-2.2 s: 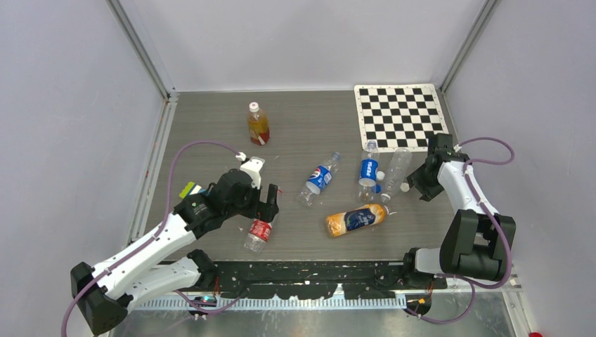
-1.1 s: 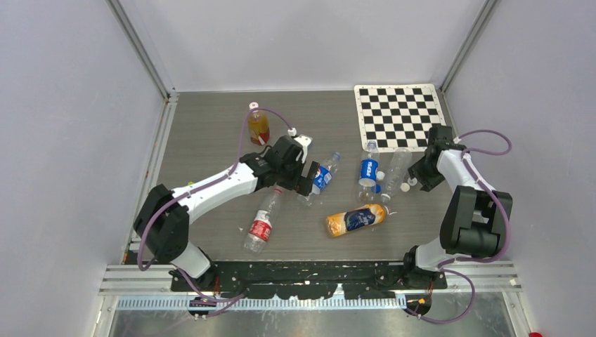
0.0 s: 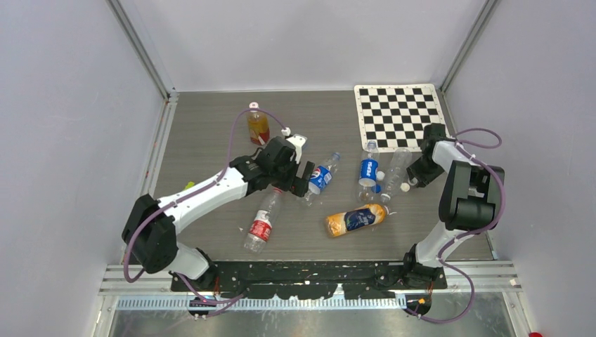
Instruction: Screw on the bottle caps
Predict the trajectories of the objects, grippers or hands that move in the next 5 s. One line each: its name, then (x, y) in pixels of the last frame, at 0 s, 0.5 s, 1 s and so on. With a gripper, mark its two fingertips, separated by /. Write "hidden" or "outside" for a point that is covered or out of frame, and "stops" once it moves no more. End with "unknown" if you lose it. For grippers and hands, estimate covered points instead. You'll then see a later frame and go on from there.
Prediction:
white and blue bottle cap: (380, 175) (380, 175) (380, 175) (380, 175) (380, 175) (375, 167) (346, 158) (324, 155) (320, 157) (319, 159) hidden
Pepsi bottle A: (369, 171) (369, 171) (367, 171) (358, 170) (345, 167) stops
robot's left gripper: (282, 178)/(307, 188) (280, 178)/(304, 188) (276, 179)/(301, 189) (273, 179)/(298, 189) (271, 179)/(297, 189) (271, 179)/(296, 190) (289, 170)/(310, 176) (300, 167)/(315, 157) (315, 161)/(322, 147) (322, 156)/(324, 151) (314, 161)/(317, 157)
robot's right gripper: (413, 179)/(419, 186) (412, 167)/(419, 175) (387, 163)/(392, 165) (375, 170)/(381, 172) (374, 174)/(379, 176) (373, 168)/(374, 168) (345, 155)/(345, 155) (323, 160)/(323, 160) (319, 159)/(320, 159) (319, 161)/(319, 161) (319, 167)/(325, 154)

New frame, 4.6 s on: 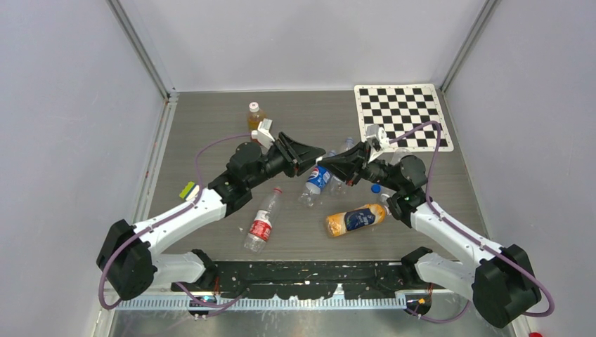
clear unlabelled bottle: (396, 172) (396, 172) (396, 172) (396, 172) (396, 172) (396, 172) (396, 172) (396, 171) (388, 146) (341, 150) (320, 174)
white and blue bottle cap: (319, 159) hidden hidden hidden hidden (296, 227) stops
robot's left gripper: (322, 156)/(324, 151) (308, 161)/(313, 158) (302, 199)/(310, 202) (294, 221)/(301, 223) (289, 220)/(305, 225) (289, 193)/(315, 209) (284, 192)/(308, 209) (280, 188)/(306, 205) (286, 173)/(307, 197) (301, 163)/(307, 191) (303, 146)/(305, 177)
robot's right gripper: (319, 161)/(319, 160) (323, 166)/(332, 153) (353, 157)/(378, 158) (374, 166)/(401, 174) (376, 173)/(402, 185) (379, 187)/(399, 200) (378, 193)/(392, 202) (381, 195)/(390, 200) (380, 175)/(389, 179) (352, 183)/(362, 183) (335, 203)/(344, 202)

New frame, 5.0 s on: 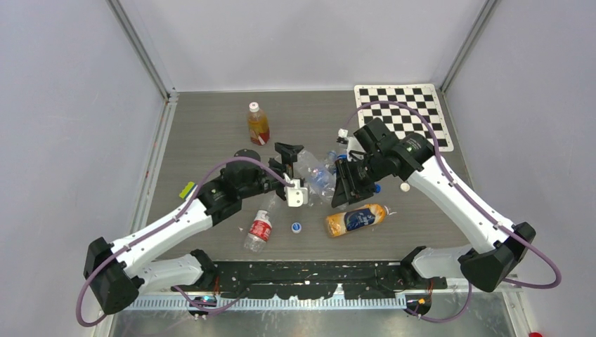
clear unlabelled bottle: (318, 177) (318, 197) (317, 204) (316, 206) (314, 205) (301, 197) (266, 179) (233, 174) (224, 174) (227, 174) (230, 174)
robot's left gripper: (304, 149)/(305, 179) (307, 172)/(301, 203) (301, 182)/(294, 214) (304, 187)/(297, 218) (301, 195)/(298, 214) (280, 197)/(285, 214) (253, 189)/(266, 199) (219, 185)/(236, 191) stops
robot's right gripper: (334, 205)/(343, 204) (334, 217)/(342, 215) (333, 218)/(340, 216) (331, 221)/(338, 218) (330, 219)/(338, 216) (325, 186)/(348, 180) (312, 187)/(338, 182) (292, 217)/(313, 208) (289, 226)/(303, 220) stops

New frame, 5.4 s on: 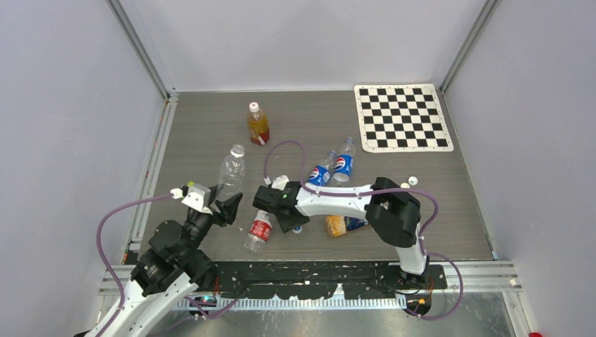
clear unlabelled bottle: (231, 174) (232, 174) (232, 174) (232, 174) (232, 174) (234, 175) (262, 183) (281, 186) (289, 186) stops
white and blue bottle cap: (296, 227) (296, 227) (296, 227) (297, 227) (298, 228) (299, 228) hidden hidden (324, 162) (319, 165) (317, 168)
robot's left gripper: (224, 184)/(240, 191) (224, 184)/(240, 191) (225, 184)/(241, 191) (225, 184)/(241, 191) (225, 184)/(241, 191) (228, 185)/(244, 193) (255, 187)/(267, 199) (278, 183)/(287, 199) (282, 183)/(290, 199) stops
robot's right gripper: (291, 227)/(301, 222) (290, 227)/(300, 223) (291, 227)/(301, 223) (292, 226)/(301, 222) (294, 228)/(302, 224) (295, 227)/(303, 224) (307, 189)/(316, 188) (328, 159)/(335, 157) (325, 161)/(330, 158) (319, 163)/(324, 160) (317, 163)/(322, 161)

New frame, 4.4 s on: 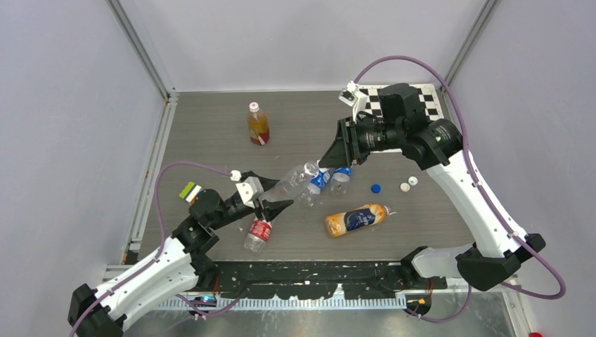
clear unlabelled bottle: (291, 184) (292, 186) (293, 187) (296, 190) (300, 194) (298, 187) (297, 186) (296, 181) (303, 178) stops
white and blue bottle cap: (319, 164) (317, 167) (315, 171) (315, 174) (317, 178) (312, 171) (312, 170) (312, 163) (318, 165) (324, 164) (324, 164)
robot's left gripper: (284, 182)/(292, 198) (285, 183)/(293, 199) (284, 185)/(291, 201) (283, 192)/(290, 209) (286, 200)/(292, 215) (286, 195)/(293, 208) (285, 192)/(293, 205) (285, 184)/(294, 198) (285, 179)/(296, 192) (289, 177)/(299, 189) (293, 179)/(305, 191)
robot's right gripper: (321, 163)/(325, 161) (317, 163)/(322, 160) (316, 167)/(321, 164) (316, 174)/(320, 170) (315, 178)/(320, 174) (312, 168)/(317, 165) (311, 167)/(317, 164) (311, 160)/(317, 158) (317, 160)/(324, 162) (325, 160)/(332, 166) (316, 154)/(333, 167)

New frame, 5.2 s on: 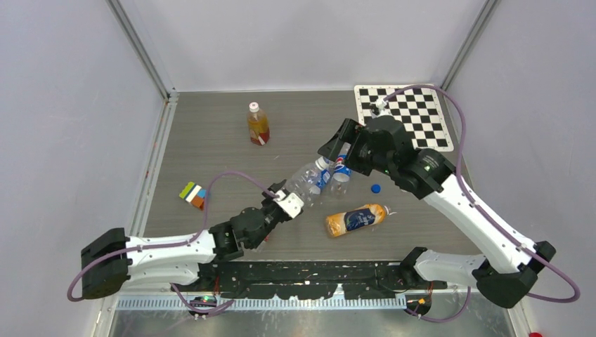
clear unlabelled bottle: (306, 179) (295, 175) (305, 183) (310, 188) (311, 188) (309, 184) (313, 179) (307, 177) (308, 188) (313, 198) (314, 197)
white and blue bottle cap: (322, 163) (309, 159) (322, 168) (328, 173) (329, 174) (329, 170) (335, 170) (328, 167) (330, 176) (337, 188) (336, 188)
robot's left gripper: (286, 180)/(299, 192) (279, 184)/(289, 196) (296, 191)/(302, 205) (299, 194)/(303, 209) (299, 194)/(304, 210) (297, 187)/(303, 203) (295, 175)/(303, 190) (290, 175)/(299, 190) (292, 191)/(297, 206) (303, 201)/(304, 217) (304, 201)/(304, 217)
robot's right gripper: (320, 151)/(342, 160) (333, 163)/(351, 154) (331, 175)/(336, 158) (330, 177)/(332, 161) (330, 176)/(330, 166) (331, 173)/(332, 166) (334, 167)/(339, 172) (334, 155)/(343, 159) (346, 183)/(353, 167) (343, 192)/(346, 176) (340, 188)/(341, 182)

